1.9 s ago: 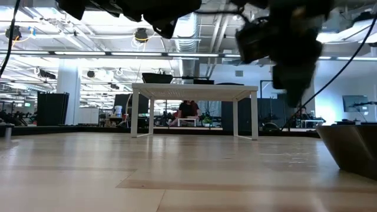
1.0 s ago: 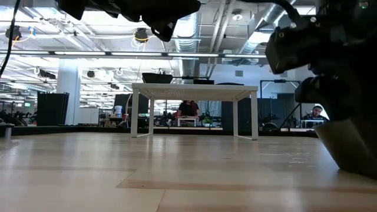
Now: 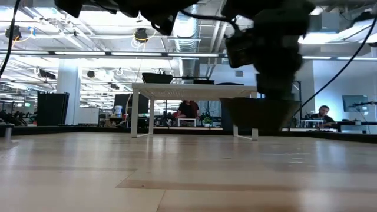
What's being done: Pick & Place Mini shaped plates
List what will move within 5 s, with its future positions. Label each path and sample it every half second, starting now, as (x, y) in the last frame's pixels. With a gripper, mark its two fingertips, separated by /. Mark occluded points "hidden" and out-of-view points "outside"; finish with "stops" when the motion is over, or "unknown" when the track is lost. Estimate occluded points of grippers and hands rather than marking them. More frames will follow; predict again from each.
black square bowl: (260, 114) (233, 101) (226, 95) (216, 81) (212, 80) (209, 78) (193, 49) (176, 40) (164, 57) (158, 69) (157, 76)
robot's left gripper: outside (208, 26)/(201, 20) (213, 77)/(209, 80) (212, 79)/(210, 80) (211, 80)/(210, 80) (209, 77)/(208, 77) (197, 62)/(197, 62) (174, 29)/(174, 29) (165, 59)/(166, 59) (161, 68)/(161, 68) (161, 67)/(162, 68)
robot's right gripper: (271, 115)/(271, 115) (243, 107)/(243, 107) (234, 102)/(234, 102) (233, 88)/(233, 89) (231, 80)/(232, 82) (216, 68)/(219, 79) (255, 39)/(251, 47) (264, 40)/(257, 48) (254, 53)/(250, 60) stops

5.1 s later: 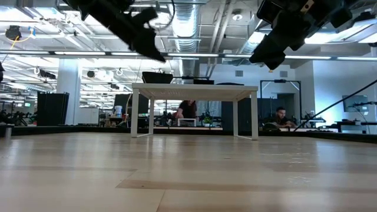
black oval dish: hidden hidden hidden hidden hidden hidden hidden hidden (87, 89) (182, 43) (187, 57)
robot's left gripper: (163, 62)/(165, 63) (172, 4)/outside (98, 61)/(90, 47) outside outside outside outside outside (102, 85)/(101, 85) (173, 40)/(173, 40) (174, 53)/(174, 53)
robot's right gripper: (254, 53)/(250, 60) (248, 49)/(244, 55) (238, 34)/(235, 41) (238, 34)/(235, 41) (241, 30)/(238, 38) (241, 30)/(238, 38) (241, 30)/(238, 38) (241, 30)/(238, 38) (232, 26)/(229, 34) (227, 29)/(223, 34) (212, 52)/(206, 45)

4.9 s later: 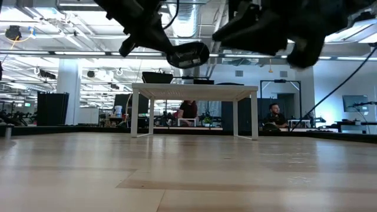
black oval dish: (188, 55) (181, 65) (180, 63) (179, 61) (176, 58) (167, 69) (168, 68) (168, 68) (167, 68) (167, 68) (166, 64)
robot's left gripper: (174, 51)/(174, 51) (168, 64)/(169, 64) (166, 63)/(167, 62) (167, 64)/(167, 64) (164, 62)/(165, 61) (157, 70)/(158, 70) stops
robot's right gripper: (222, 40)/(214, 35) (199, 64)/(196, 54) (198, 67)/(196, 60) (204, 59)/(202, 53) (203, 60)/(201, 54) (210, 60)/(206, 54) (200, 57)/(195, 53) (186, 71)/(181, 66) (191, 61)/(186, 55) (197, 59)/(192, 53) (191, 64)/(186, 59)

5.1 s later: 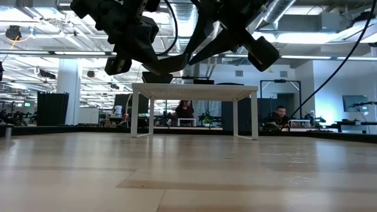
black oval dish: (166, 64) (164, 56) (190, 55) (215, 55) (240, 54) (234, 65) (229, 76) (227, 82) (228, 82) (232, 84) (232, 84)
robot's left gripper: (157, 67)/(157, 66) (158, 68)/(159, 66) (161, 71)/(164, 64) (171, 58)/(173, 53) (177, 48)/(179, 42) stops
robot's right gripper: (189, 64)/(184, 59) (185, 61)/(184, 59) (198, 72)/(198, 72) (238, 59)/(237, 59) (237, 51)/(237, 51) (226, 69)/(226, 69) (224, 71)/(224, 71) (224, 72)/(226, 72) (224, 78)/(225, 78) (223, 88)/(224, 88) (222, 83)/(222, 83)

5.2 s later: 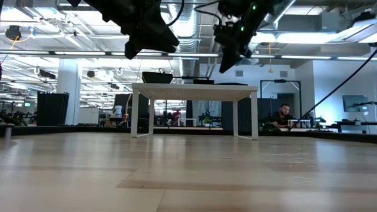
small black angular dish: hidden hidden hidden hidden hidden hidden hidden hidden hidden (228, 39) (211, 48)
robot's left gripper: (176, 50)/(179, 44) (176, 50)/(178, 45) (185, 35)/(187, 29) (191, 24)/(193, 18) (191, 27)/(193, 21) (193, 23)/(195, 16) (193, 22)/(195, 16) (193, 21)/(195, 14) (194, 20)/(195, 13) (194, 16)/(195, 9) (189, 0)/outside
robot's right gripper: (220, 74)/(220, 74) (249, 35)/(249, 35) (367, 34)/(364, 38) outside outside outside outside outside (358, 101)/(358, 102) (235, 43)/(235, 43) (216, 55)/(216, 55)

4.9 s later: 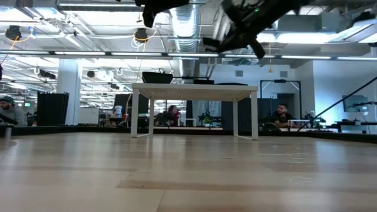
small black angular dish: (213, 45) (206, 59) (202, 73) (205, 78) (207, 81) stops
robot's left gripper: outside outside outside outside outside outside outside outside (87, 8)/(82, 4) (92, 20)/(86, 16) (96, 32)/(90, 28)
robot's right gripper: (219, 48)/(219, 48) (204, 69)/(204, 70) (209, 74)/(209, 75) (210, 79)/(211, 80) (211, 77)/(214, 80) (227, 28)/(229, 31) (281, 1)/(279, 5) (306, 13)/(301, 17) (315, 39)/(309, 42) stops

